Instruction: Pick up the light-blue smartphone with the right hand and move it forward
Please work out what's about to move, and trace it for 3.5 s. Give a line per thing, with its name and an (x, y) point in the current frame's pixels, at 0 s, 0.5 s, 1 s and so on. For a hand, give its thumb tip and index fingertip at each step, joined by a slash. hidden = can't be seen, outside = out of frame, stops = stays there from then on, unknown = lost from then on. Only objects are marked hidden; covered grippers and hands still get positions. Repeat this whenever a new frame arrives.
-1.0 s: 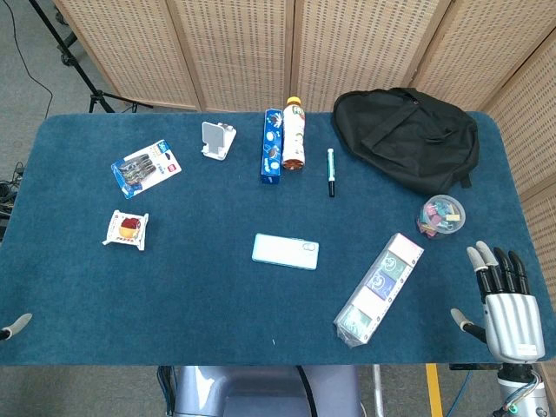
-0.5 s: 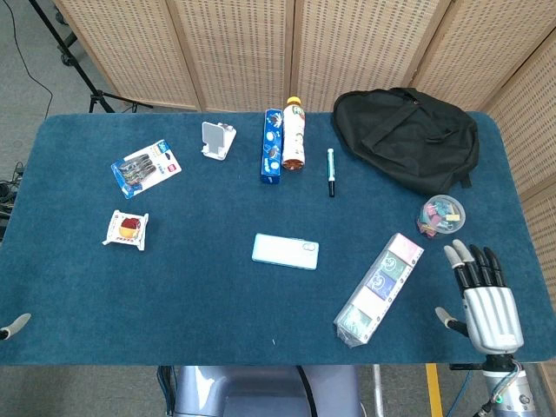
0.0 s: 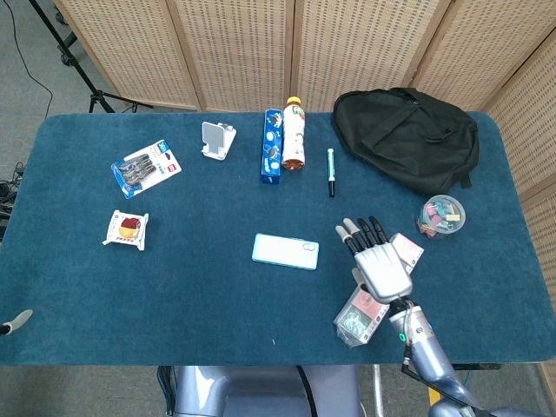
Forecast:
light-blue smartphone: (285, 251) (285, 251) (285, 251) (285, 251) (286, 249) (287, 246) (284, 235) (289, 224)
right robot hand: (354, 270)/(338, 227) (296, 266)/(283, 237) (280, 264)/(266, 240) (279, 263)/(266, 240) (281, 260)/(269, 239) (283, 256)/(271, 235) (285, 242)/(272, 226) (294, 228)/(286, 204)

